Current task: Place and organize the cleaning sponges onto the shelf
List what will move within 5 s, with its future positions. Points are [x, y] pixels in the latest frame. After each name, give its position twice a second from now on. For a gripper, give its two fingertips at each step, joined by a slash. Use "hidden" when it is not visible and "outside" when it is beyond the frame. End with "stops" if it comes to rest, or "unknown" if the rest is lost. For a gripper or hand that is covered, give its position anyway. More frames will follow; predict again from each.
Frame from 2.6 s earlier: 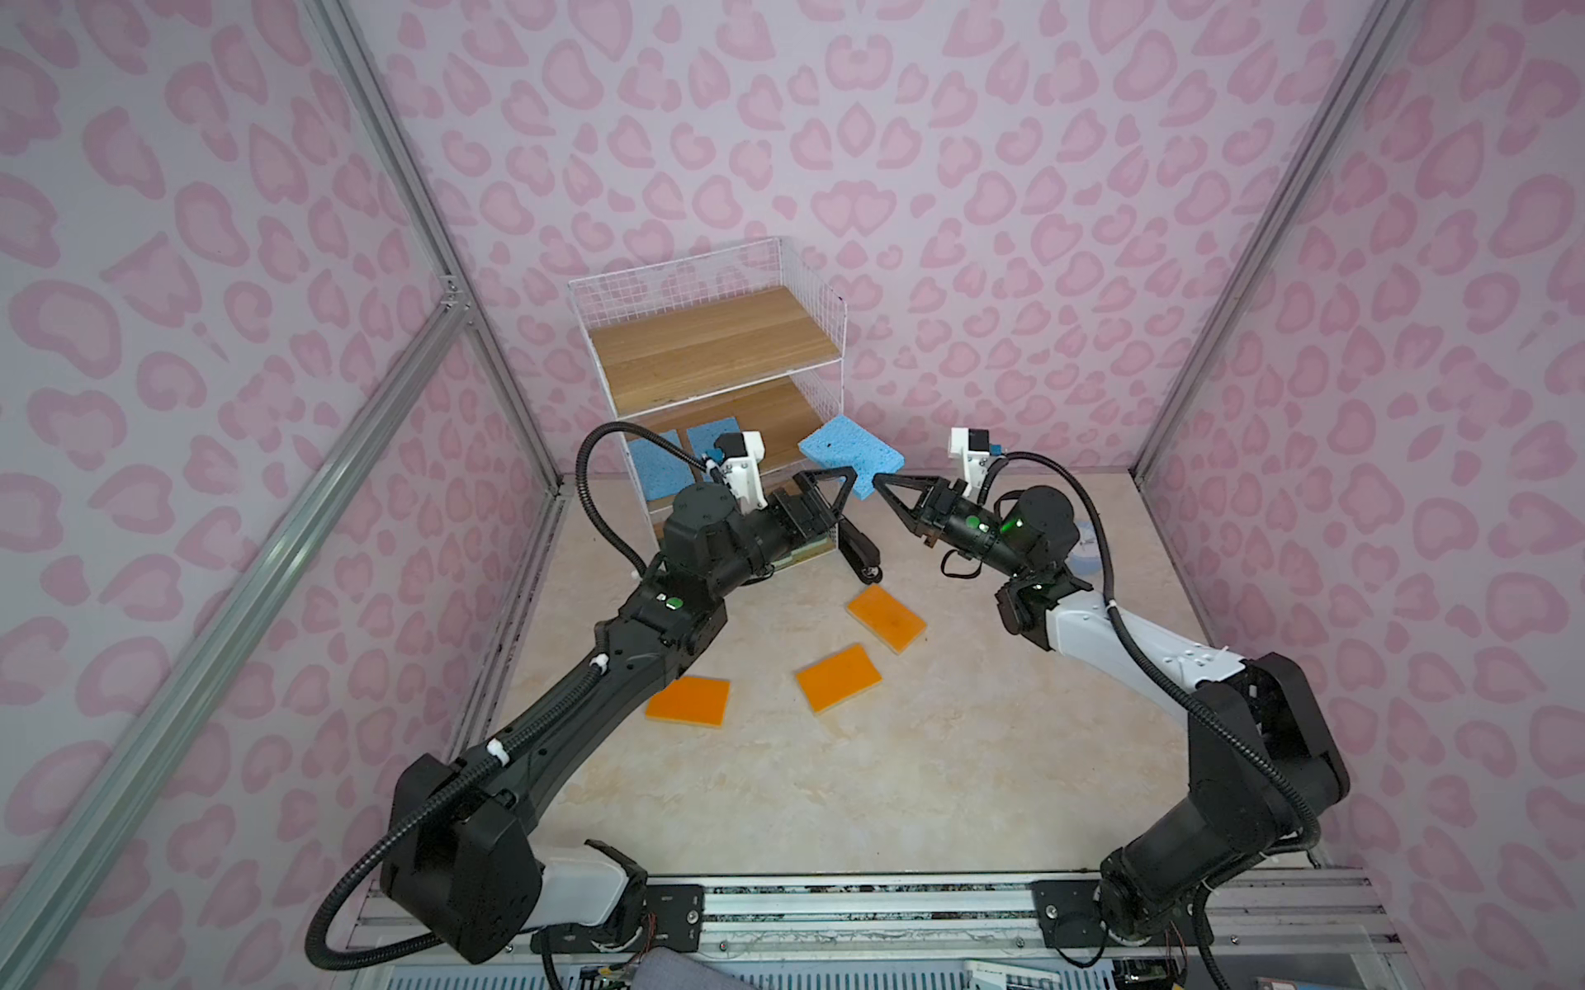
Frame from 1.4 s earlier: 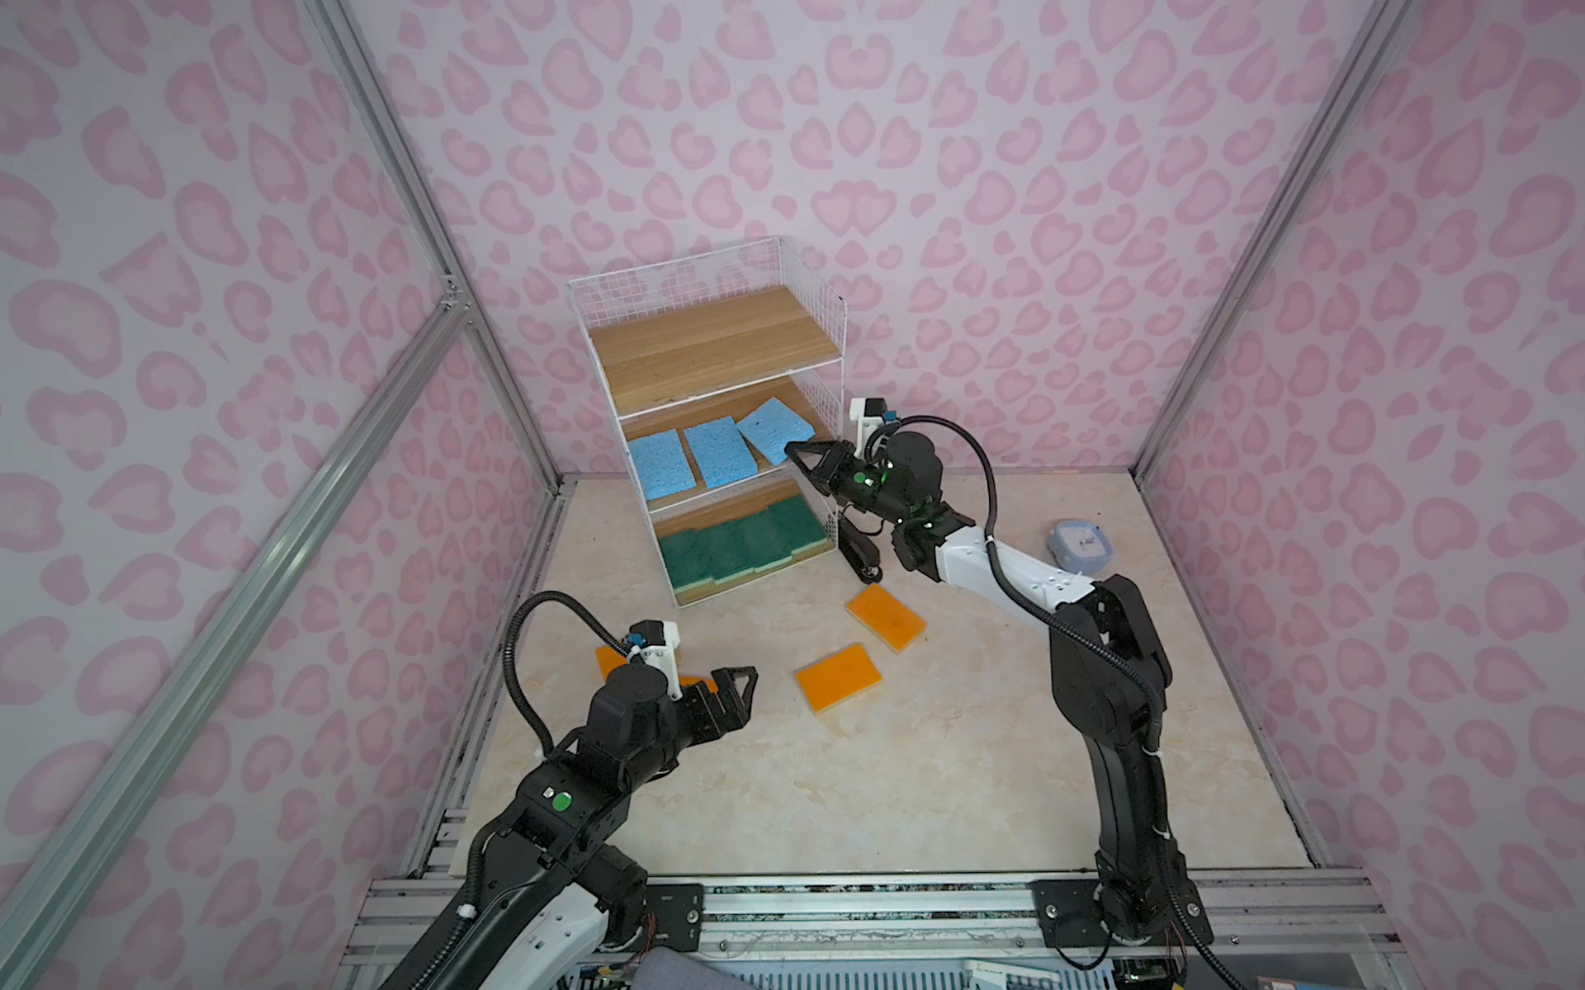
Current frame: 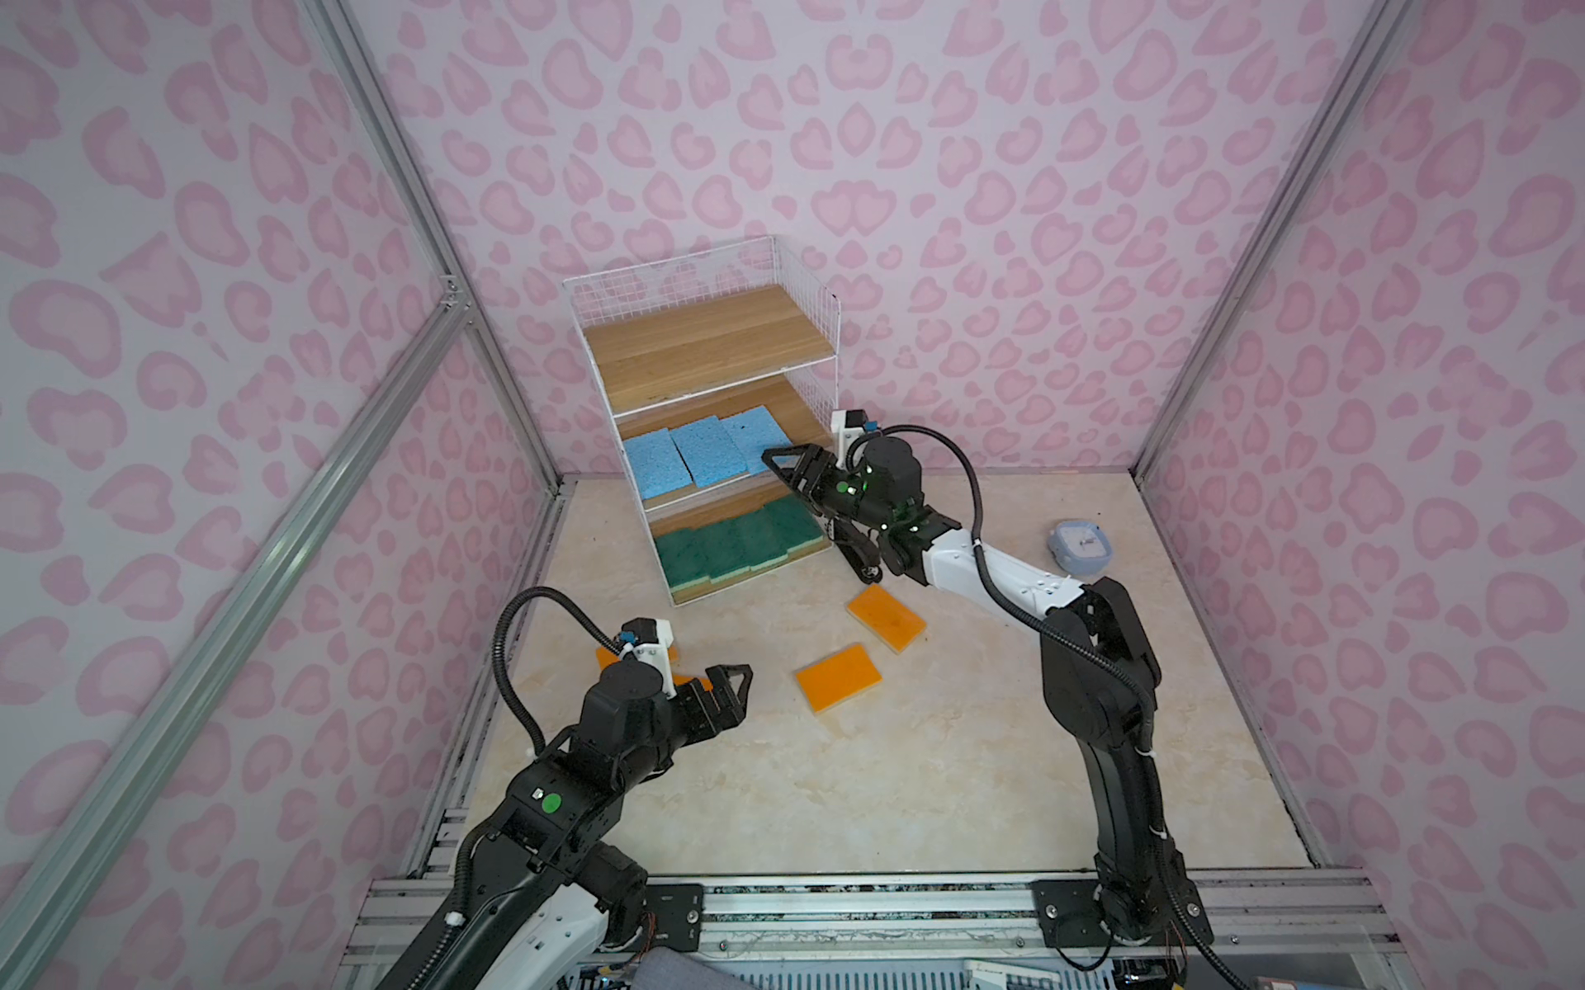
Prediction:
robot's left gripper: [696, 688]/[749, 670] [656, 621]/[706, 606] [587, 552]/[643, 523] [591, 485]/[644, 460] [609, 451]/[635, 440] [621, 441]/[623, 440] [616, 447]/[618, 446] [606, 490]/[608, 489] [603, 603]/[642, 576] [640, 706]/[671, 678] [657, 746]/[684, 721]
robot's right gripper: [762, 455]/[777, 472] [811, 460]/[826, 468] [836, 410]/[853, 410] [813, 391]/[829, 390] [817, 385]/[826, 384] [812, 383]/[817, 382] [814, 403]/[819, 402] [823, 428]/[827, 426] [816, 446]/[845, 438] [863, 537]/[890, 536] [861, 565]/[885, 566]

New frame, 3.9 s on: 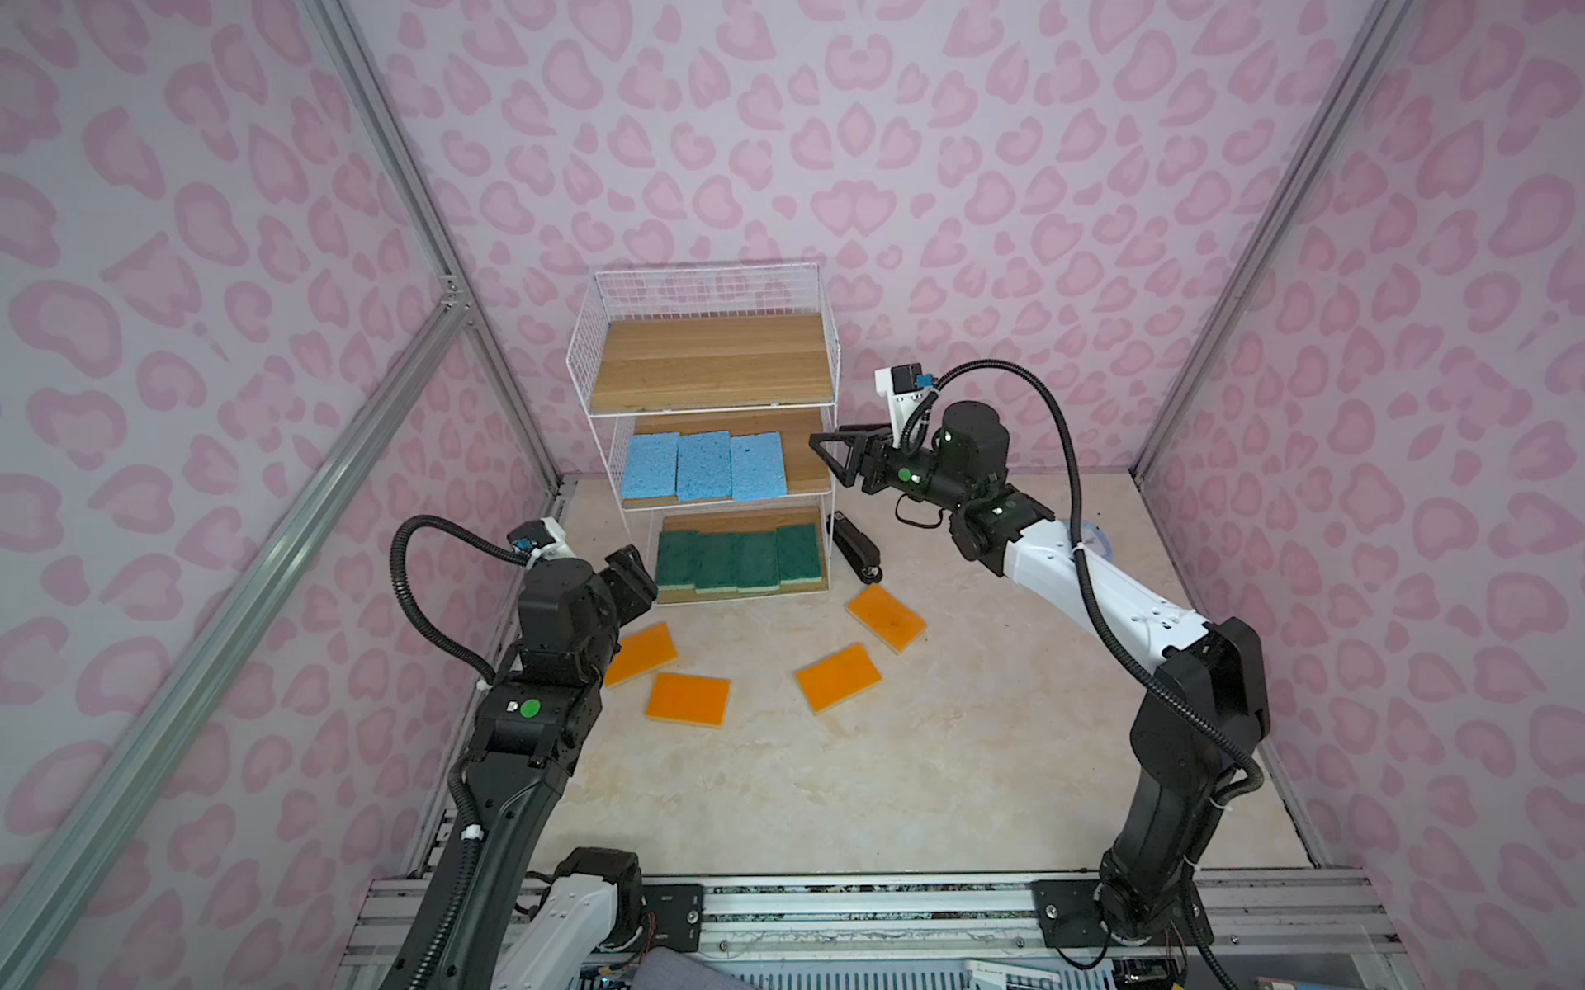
orange sponge: [689, 698] [689, 698] [689, 698] [689, 696] [690, 694] [722, 663] [799, 627] [825, 613] [859, 587] [880, 552] [879, 531]
robot's left gripper: [593, 574]/[634, 549] [635, 689]/[668, 660] [656, 743]/[682, 717] [658, 736]/[684, 710] [671, 709]/[678, 702] [700, 664]/[702, 663] [788, 621]/[790, 621] [810, 608]/[812, 608] [781, 605]/[826, 605] [811, 601]/[837, 590] [838, 591]/[851, 583]
robot's right gripper: [811, 439]/[838, 432] [857, 517]/[886, 514] [863, 563]/[887, 564] [857, 567]/[880, 568] [855, 580]/[879, 579] [843, 604]/[865, 602] [825, 602]/[841, 601] [824, 587]/[827, 587] [870, 560]/[872, 561] [904, 529]/[905, 531] [899, 509]/[899, 511]

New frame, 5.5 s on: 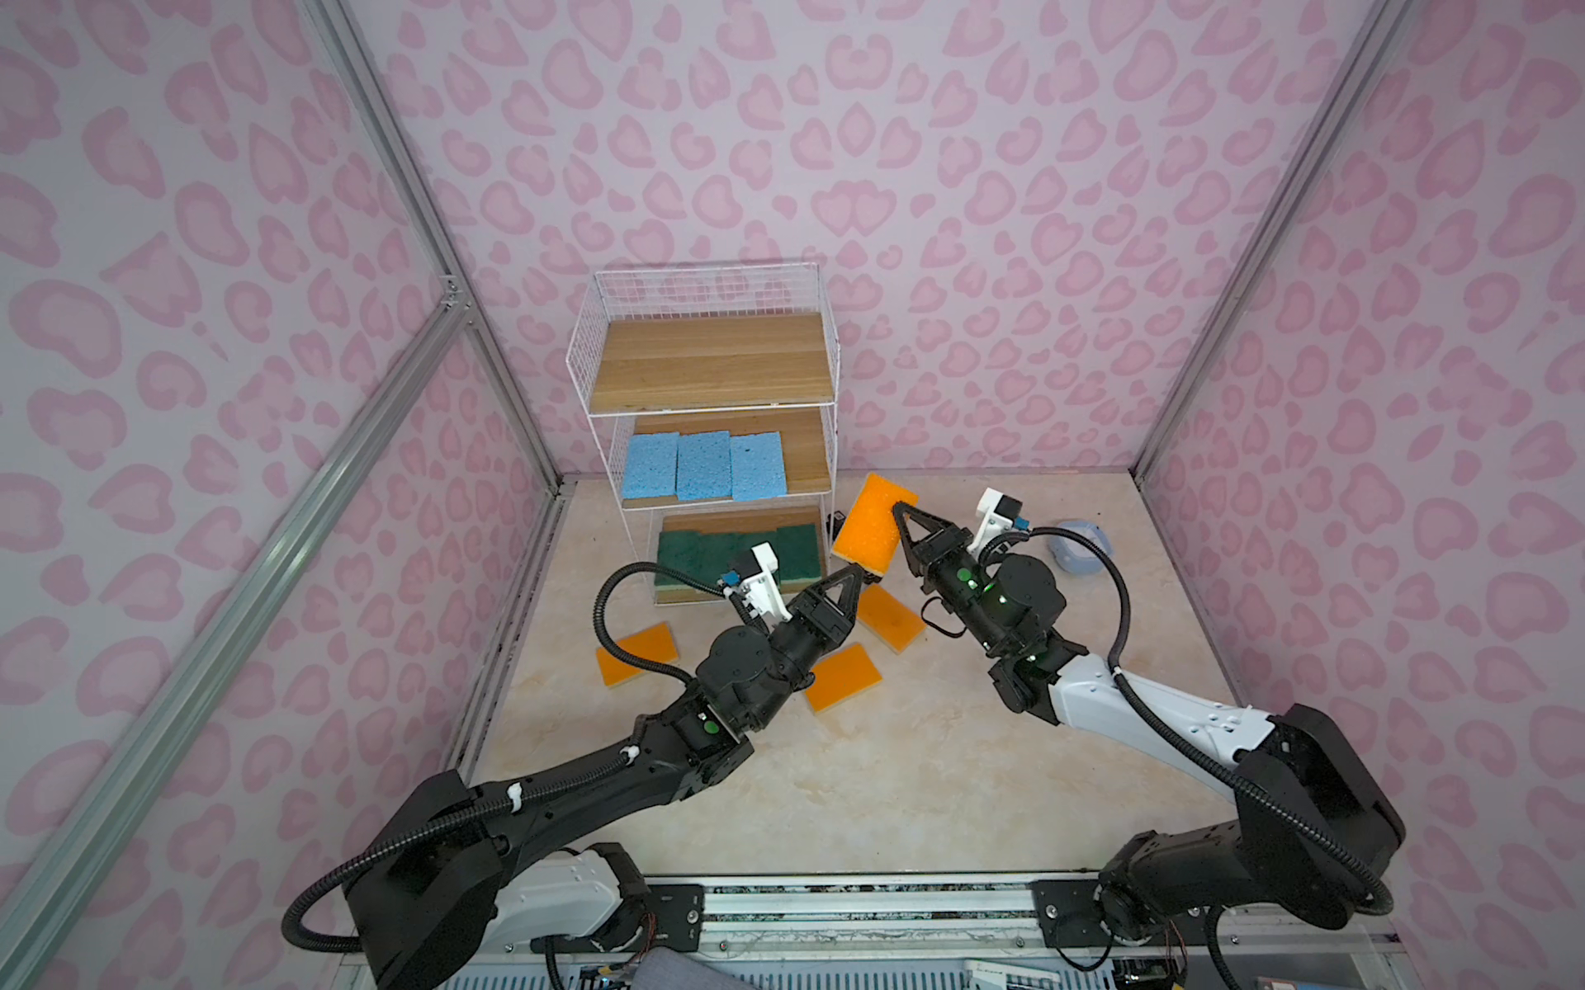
orange sponge: [874, 525] [877, 520] [877, 517] [862, 505] [836, 488] [707, 423] [651, 382] [636, 369] [627, 361] stops
robot's left gripper: [852, 576]/[862, 568] [850, 566]/[856, 562] [852, 559]/[865, 550] [858, 551]/[864, 547] [844, 538]/[844, 537] [693, 468]/[694, 467] [640, 411]/[640, 410] [628, 388]/[628, 386] [622, 369]/[622, 367] [615, 381]/[615, 379] [609, 409]/[612, 344]
robot's right gripper: [897, 506]/[897, 507] [899, 502]/[899, 503] [900, 500]/[900, 502] [891, 495]/[890, 497] [897, 480]/[892, 502] [937, 481]/[934, 502] [946, 489]/[947, 510] [958, 489]/[958, 511] stops

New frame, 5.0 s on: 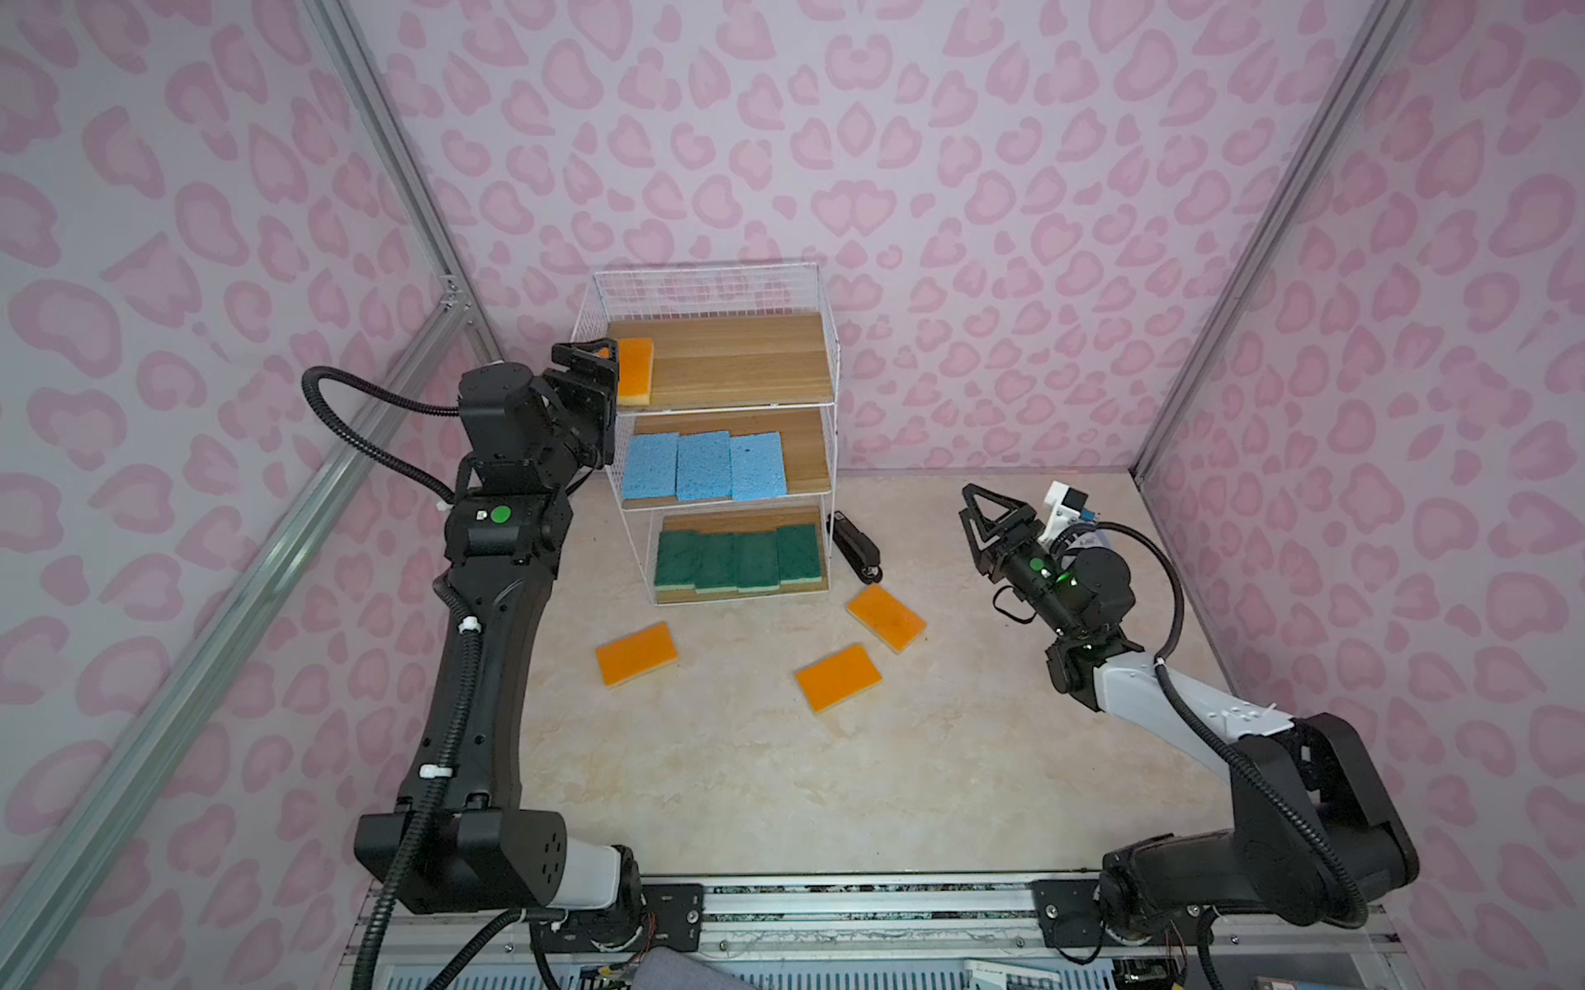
orange sponge: [637, 653] [637, 653] [637, 653] [637, 653] [638, 653] [719, 661] [767, 670] [779, 673] [780, 673] [796, 651] [812, 628]
orange sponge: [837, 676] [837, 676] [837, 676] [837, 676] [837, 676] [837, 676] [850, 679] [857, 681] [857, 681] [867, 677] [877, 674]
robot's left gripper: [609, 405]/[612, 342] [610, 469]/[626, 407] [629, 620]/[651, 582] [627, 647]/[651, 617] [630, 646]/[645, 630] [712, 650]/[730, 638] [772, 638]/[809, 621] [726, 653]/[757, 645] [735, 676]/[760, 670] [762, 688]/[764, 688] [776, 634]/[778, 633]
robot's right gripper: [967, 488]/[963, 511] [951, 493]/[950, 515] [941, 509]/[944, 530] [954, 518]/[961, 539] [970, 520]/[976, 542] [958, 532]/[965, 554] [954, 543]/[965, 565] [926, 562]/[942, 580] [923, 566]/[940, 583] [913, 573]/[931, 590] [875, 594]/[896, 608]

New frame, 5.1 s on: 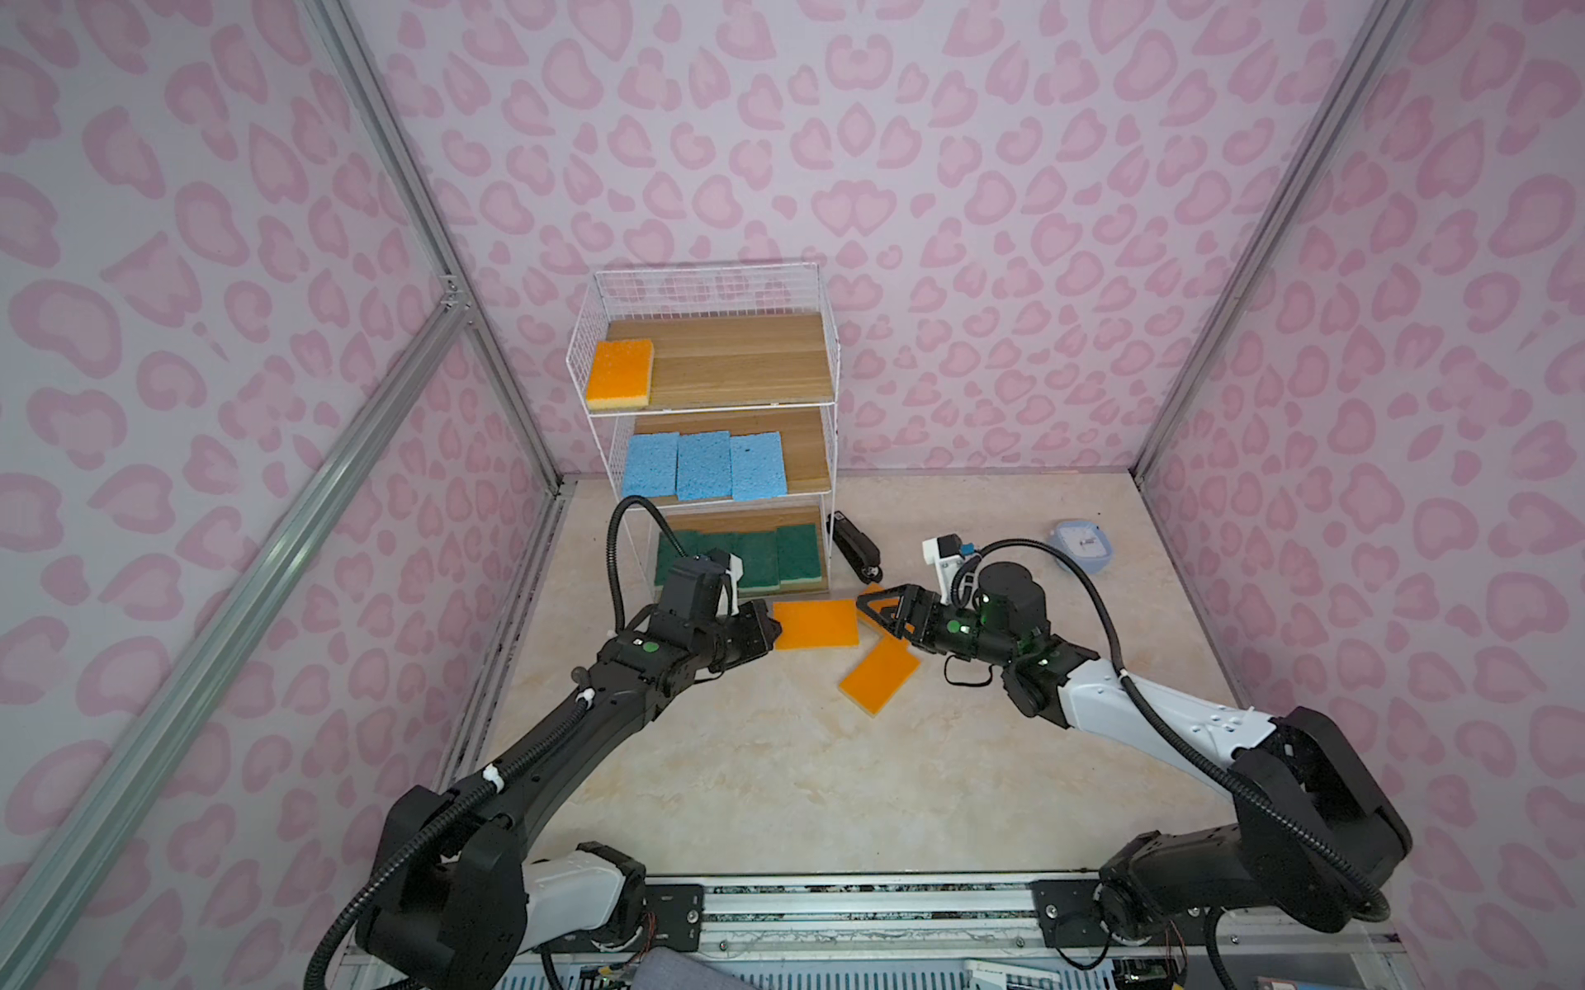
orange sponge: [815, 624] [818, 610] [818, 588] [810, 567] [803, 568] [794, 571] [764, 533] [698, 430] [681, 342] [698, 349] [696, 346]
robot's left gripper: [780, 628]/[782, 628] [784, 614]/[785, 614] [765, 618]/[796, 600] [773, 593]/[785, 584] [756, 584]/[766, 575] [762, 573]/[763, 572] [727, 543]/[728, 541] [654, 440]/[655, 438] [653, 360]/[653, 358] [678, 364]/[679, 361] [678, 368]/[678, 364]
robot's right gripper: [859, 600]/[880, 612] [842, 602]/[852, 608] [843, 581]/[846, 584] [831, 559]/[832, 563] [828, 560]/[828, 563] [817, 560]/[818, 564] [846, 544]/[849, 558] [881, 543]/[889, 553] [897, 542]/[905, 553] [909, 537]/[916, 550] [913, 536]/[918, 549]

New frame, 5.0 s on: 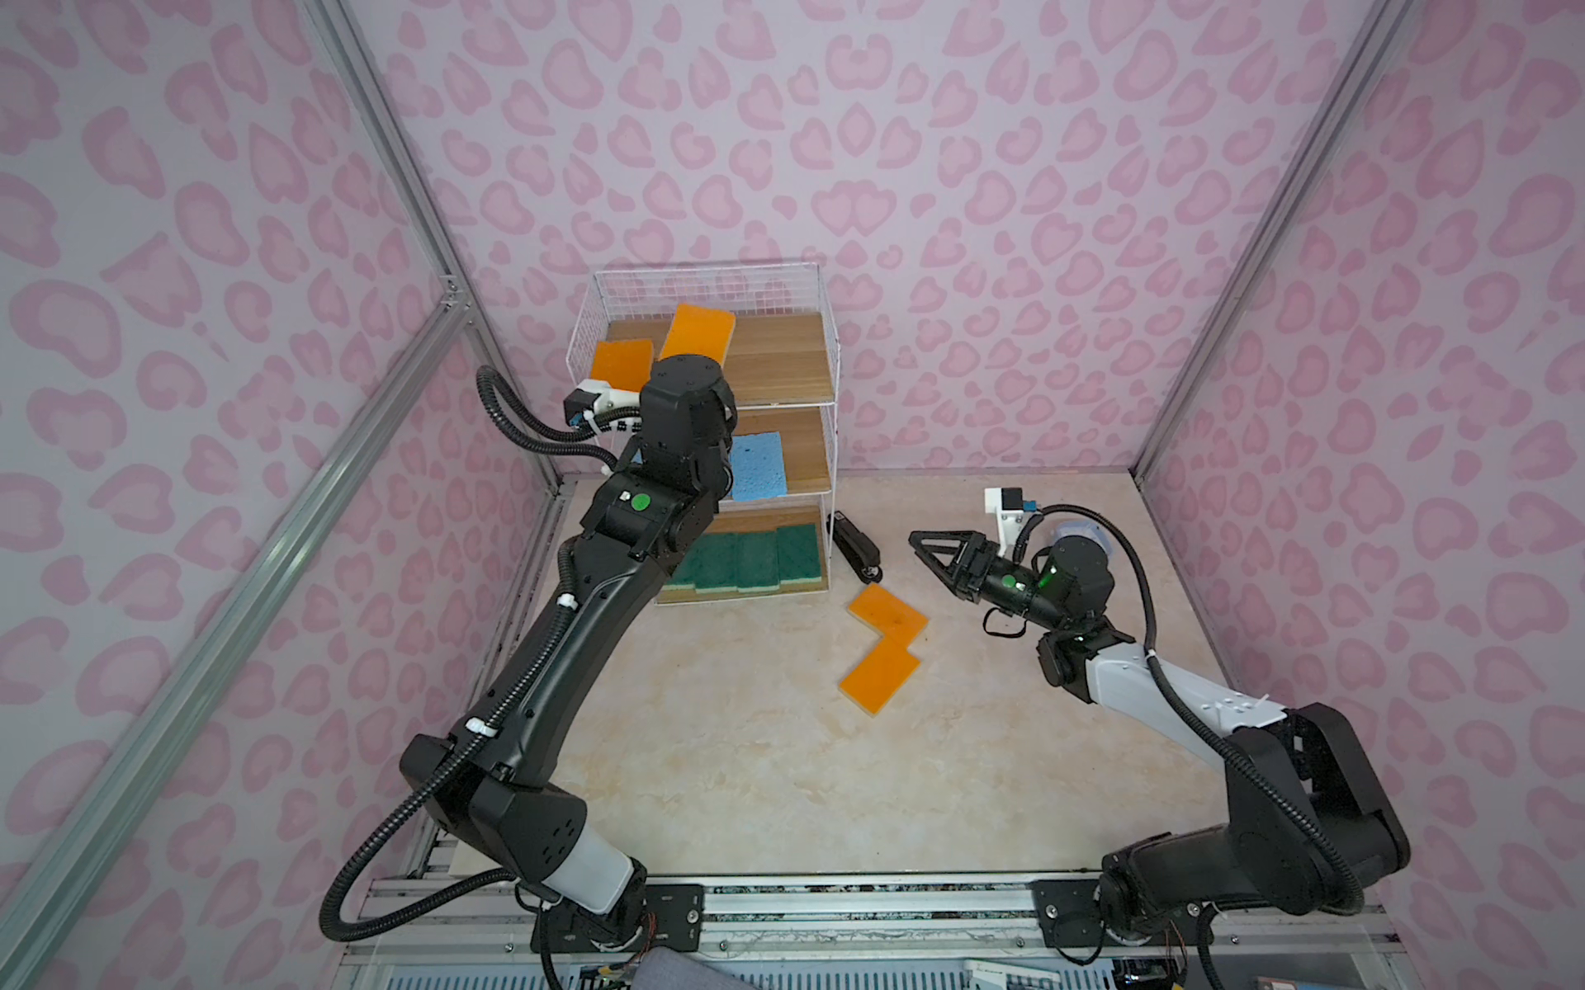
orange sponge: [696, 346] hidden [693, 386] stops
robot's left gripper: [678, 368]/[678, 364] [682, 392]/[684, 334] [693, 404]/[704, 335] [685, 432]/[701, 367] [703, 518]/[743, 488] [790, 669]/[821, 663] [833, 688]/[859, 686] [775, 547]/[803, 545] [712, 454]/[716, 452] [712, 428]/[713, 427] [710, 408]/[711, 407]
robot's right gripper: [913, 536]/[918, 549] [917, 536]/[922, 549] [921, 536]/[927, 549] [923, 534]/[931, 547] [926, 551]/[945, 563] [926, 604]/[950, 617] [935, 609]/[960, 621] [934, 599]/[960, 609] [928, 599]/[952, 608] stops

